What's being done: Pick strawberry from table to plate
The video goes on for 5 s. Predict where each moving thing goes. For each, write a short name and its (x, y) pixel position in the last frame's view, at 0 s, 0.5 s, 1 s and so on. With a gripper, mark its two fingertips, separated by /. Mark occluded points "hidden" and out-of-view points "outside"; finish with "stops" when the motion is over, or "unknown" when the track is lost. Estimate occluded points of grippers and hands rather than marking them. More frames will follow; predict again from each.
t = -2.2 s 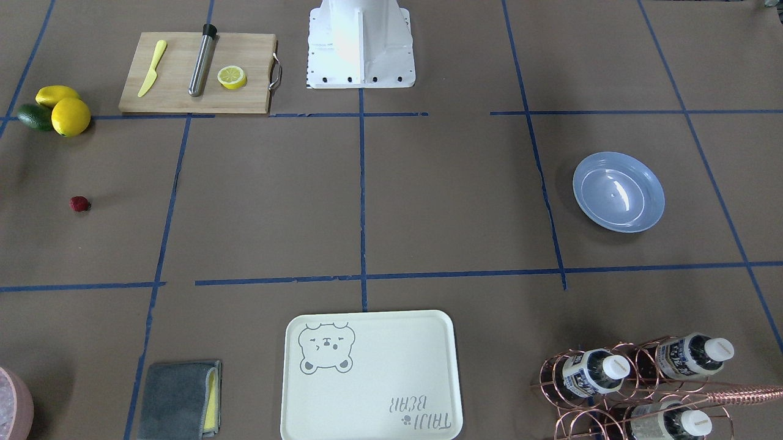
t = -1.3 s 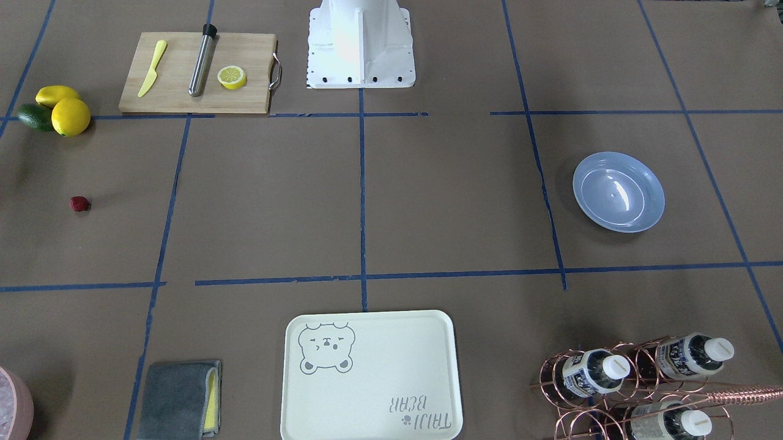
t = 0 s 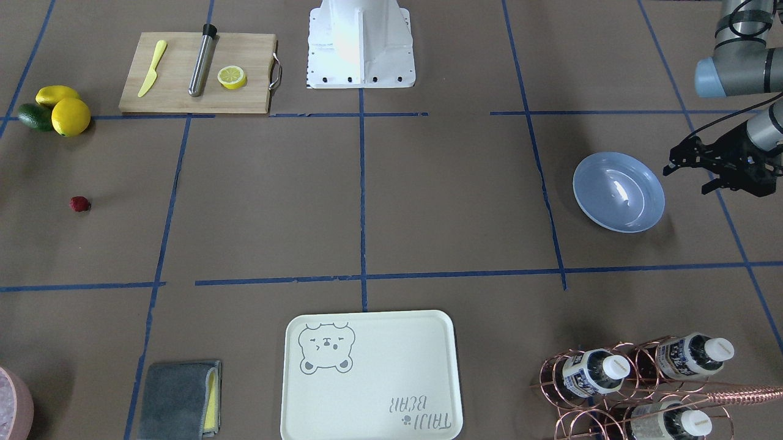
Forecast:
blue plate: (619, 192) (619, 192) (619, 192) (618, 192) (565, 194) (512, 197) (413, 176) (354, 168) (353, 175) stops
robot's left gripper: (700, 190)/(664, 173) (678, 205)/(644, 191) (671, 207)/(645, 197) (662, 207)/(641, 199) (643, 204)/(639, 203) (560, 196)/(558, 196) (432, 167)/(430, 167) (393, 167)/(391, 166) (394, 175)/(392, 175) (396, 177)/(394, 177) (409, 182)/(391, 179)

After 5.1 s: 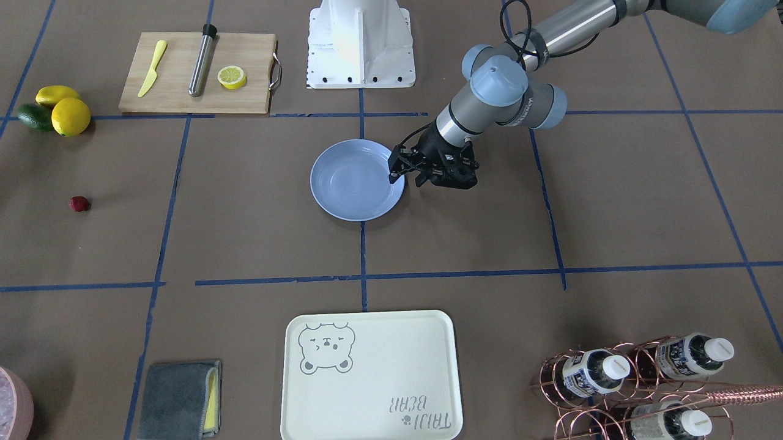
red strawberry: (80, 204) (80, 204) (80, 204) (80, 204) (80, 204) (83, 201) (150, 185) (252, 163) (341, 154) (350, 163) (353, 172)
robot's left gripper: (412, 184)/(391, 181) (427, 184)/(402, 180) (428, 183)/(403, 180) (428, 183)/(403, 180) (429, 183)/(403, 180) (429, 183)/(403, 179) (429, 180)/(403, 176) (463, 188)/(436, 182) (533, 189)/(507, 181) (572, 186)/(544, 176) (574, 186)/(546, 176)
robot's right gripper: outside (65, 179)/(17, 184) (103, 197)/(58, 198) (100, 203)/(57, 203) (95, 204)/(59, 204) (89, 205)/(74, 205) (138, 190)/(124, 190) (265, 163)/(251, 162) (351, 156)/(337, 154) (365, 173)/(352, 170) (364, 178)/(351, 175)

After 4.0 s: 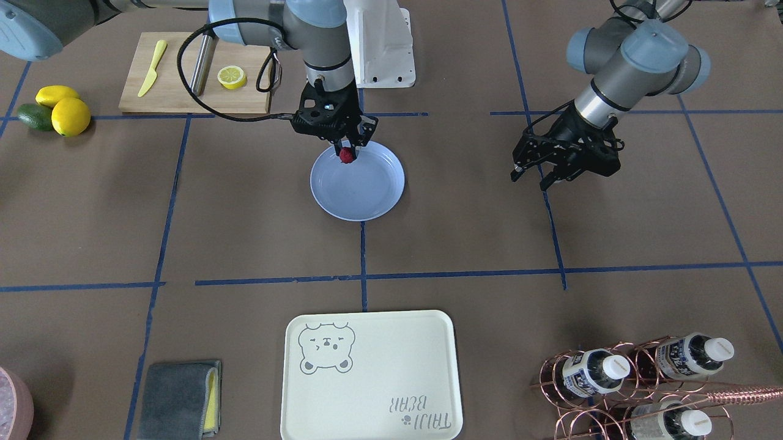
red strawberry: (346, 154) (350, 163) (354, 172) (356, 179) stops
robot's left gripper: (537, 189)/(510, 180) (572, 186)/(544, 176) (574, 186)/(546, 177) (574, 187)/(546, 177) (575, 187)/(546, 177) (575, 187)/(546, 177) (574, 187)/(545, 177) (574, 188)/(545, 178) (597, 187)/(568, 177) (697, 190)/(662, 178) outside/(767, 165)
robot's right gripper: (353, 157)/(339, 155) (365, 173)/(352, 171) (364, 178)/(351, 176) (362, 181)/(349, 178) (362, 182)/(349, 179) (365, 182)/(352, 180) (365, 183)/(352, 180) (373, 181)/(343, 175) (348, 172)/(308, 166) (240, 169)/(195, 169) (98, 178)/(45, 185)

